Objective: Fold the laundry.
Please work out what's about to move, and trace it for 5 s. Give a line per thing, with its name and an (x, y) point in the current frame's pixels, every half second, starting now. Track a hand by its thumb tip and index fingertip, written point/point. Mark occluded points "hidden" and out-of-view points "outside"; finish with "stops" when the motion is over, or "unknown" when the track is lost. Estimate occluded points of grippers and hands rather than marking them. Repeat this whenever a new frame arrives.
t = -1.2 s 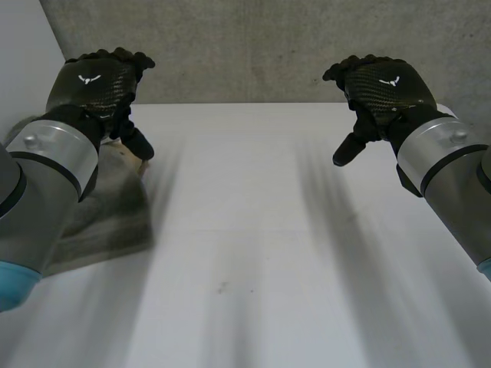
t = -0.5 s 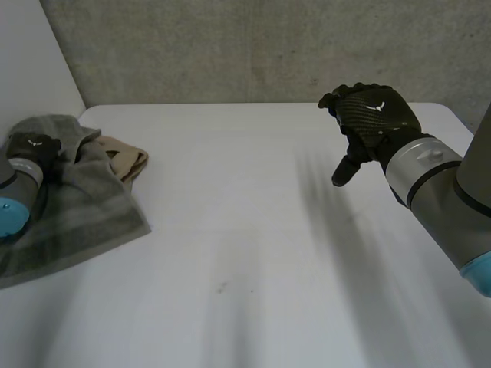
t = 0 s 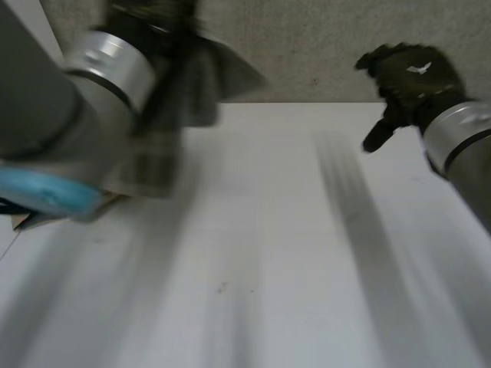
gray towel: (169, 107) (307, 244) (307, 244) (304, 241) (281, 233) (268, 235) (287, 249) (284, 249) (285, 249) (337, 219) (363, 201)
left robot hand: (184, 48)/(196, 27) (247, 222)/(275, 149) (295, 247)/(331, 183) (288, 223)/(314, 188) (220, 157)/(236, 128) (207, 146)/(226, 103) (268, 167)/(297, 102) (187, 192)/(213, 116) (195, 209)/(215, 142) (223, 229)/(240, 169) (229, 226)/(245, 174)
right robot hand: (368, 147)/(357, 66) (407, 127)/(399, 43) (416, 195)/(396, 124) (423, 235)/(401, 166) (410, 232)/(388, 161) (392, 229)/(370, 157) (387, 225)/(370, 152) (345, 268)/(319, 201) (335, 232)/(321, 205) (368, 154)/(350, 127) (392, 116)/(370, 90)

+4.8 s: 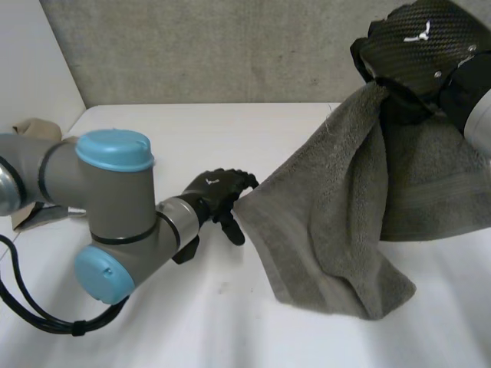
gray towel: (368, 201) (356, 200) (344, 200) (326, 205) (284, 50) (299, 219) (303, 210) (282, 199) (251, 163) (220, 153) (225, 119)
left robot hand: (239, 241)/(255, 185) (215, 204)/(229, 158) (190, 166)/(203, 132) (173, 149)/(185, 121) (143, 0)/(153, 0) (161, 214)/(173, 192) (139, 175)/(150, 150) (138, 124)/(148, 98) (141, 67)/(154, 37) (91, 59)/(104, 30) (80, 40)/(92, 20)
right robot hand: (387, 107)/(367, 81) (398, 129)/(375, 103) (409, 150)/(384, 126) (405, 178)/(380, 155) (431, 4)/(414, 0) (358, 274)/(317, 215) (394, 286)/(359, 219) (365, 297)/(341, 230) (342, 278)/(328, 218) (393, 227)/(382, 196) outside

